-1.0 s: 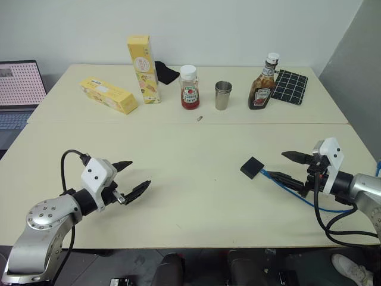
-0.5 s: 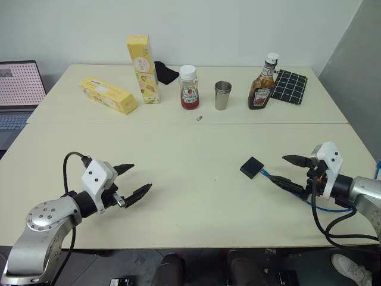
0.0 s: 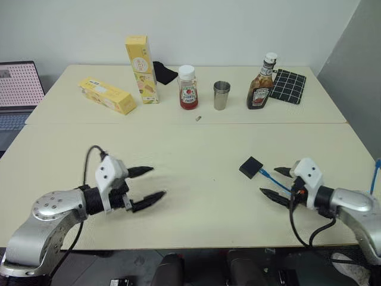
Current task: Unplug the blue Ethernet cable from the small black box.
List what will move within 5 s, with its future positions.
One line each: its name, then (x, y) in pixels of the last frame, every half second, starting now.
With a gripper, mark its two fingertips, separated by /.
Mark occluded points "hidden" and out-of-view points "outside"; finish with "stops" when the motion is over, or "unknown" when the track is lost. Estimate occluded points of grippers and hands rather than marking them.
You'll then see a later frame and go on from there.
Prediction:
small black box: (252, 167) (251, 168) (251, 169) (220, 148) (187, 161) (185, 164) (183, 164) (185, 170) (190, 176) stops
blue Ethernet cable: (326, 201) (326, 201) (326, 201) (303, 169) (272, 164) (269, 164) (267, 164) (269, 167) (278, 172) stops
left gripper: (154, 169)/(166, 191) (164, 172)/(173, 197) (173, 175)/(180, 203) (174, 161)/(183, 178) (184, 157)/(192, 171) (185, 163)/(192, 168) (184, 164)/(190, 169) (188, 169)/(192, 175) (193, 175)/(196, 181) stops
right gripper: (274, 169)/(260, 188) (269, 171)/(261, 182) (264, 172)/(263, 176) (235, 144)/(234, 147) (201, 147)/(202, 153) (198, 148)/(199, 155) (196, 149)/(198, 158) (216, 154)/(217, 183) (203, 159)/(199, 180) (202, 162)/(199, 179) (202, 166)/(200, 173)

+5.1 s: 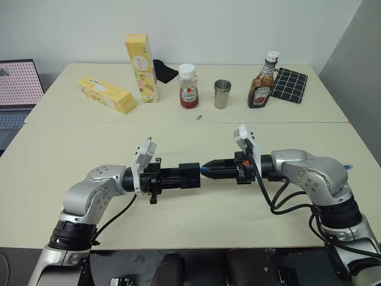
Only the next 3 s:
small black box: (189, 176) (187, 179) (178, 179) (164, 165) (148, 156) (131, 153) (113, 150)
blue Ethernet cable: (277, 170) (275, 172) (282, 173) (288, 173) (289, 173) (287, 172) (286, 172)
left gripper: (192, 175)/(195, 180) (190, 178)/(193, 183) (180, 177)/(185, 183) (166, 163)/(171, 168) (146, 158)/(156, 162) (124, 164)/(140, 167) (101, 170)/(125, 172)
right gripper: (202, 167)/(201, 172) (202, 170)/(201, 174) (221, 153)/(220, 157) (235, 137)/(228, 146) (226, 139)/(216, 154) (209, 145)/(200, 164) (192, 151)/(184, 173)

